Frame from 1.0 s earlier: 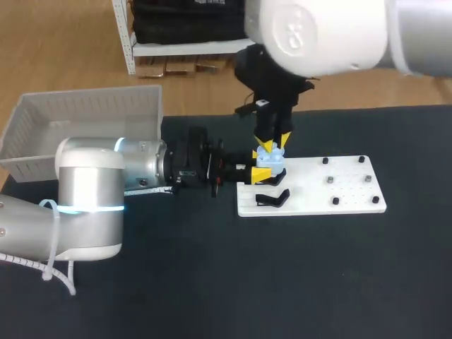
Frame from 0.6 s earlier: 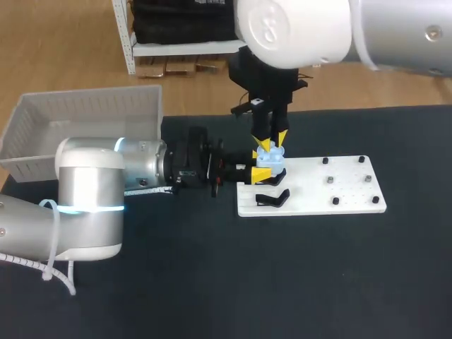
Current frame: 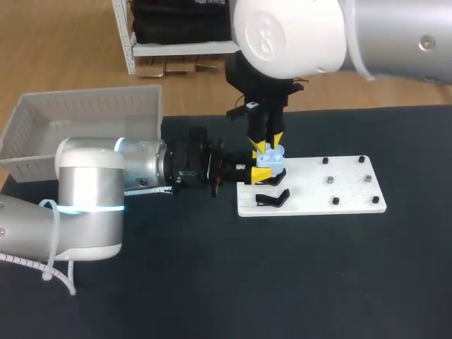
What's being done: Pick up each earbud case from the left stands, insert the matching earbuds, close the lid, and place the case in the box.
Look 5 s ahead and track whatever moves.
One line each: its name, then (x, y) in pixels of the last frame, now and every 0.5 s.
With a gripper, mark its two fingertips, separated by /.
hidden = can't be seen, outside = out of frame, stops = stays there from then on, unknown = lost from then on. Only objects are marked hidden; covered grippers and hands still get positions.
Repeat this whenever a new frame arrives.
light blue earbud case: (270, 161) (270, 161) (270, 161) (270, 161) (270, 161) (270, 161) (270, 161) (270, 161) (270, 161) (270, 162) (248, 155)
robot's right gripper: (264, 152)/(271, 149) (264, 155)/(271, 151) (263, 156)/(270, 152) (264, 157)/(271, 154) (264, 158)/(271, 155) (264, 159)/(270, 156) (257, 162)/(272, 155) (257, 142)/(298, 132) (277, 136)/(320, 134) (278, 152)/(320, 148) (283, 137)/(326, 135)

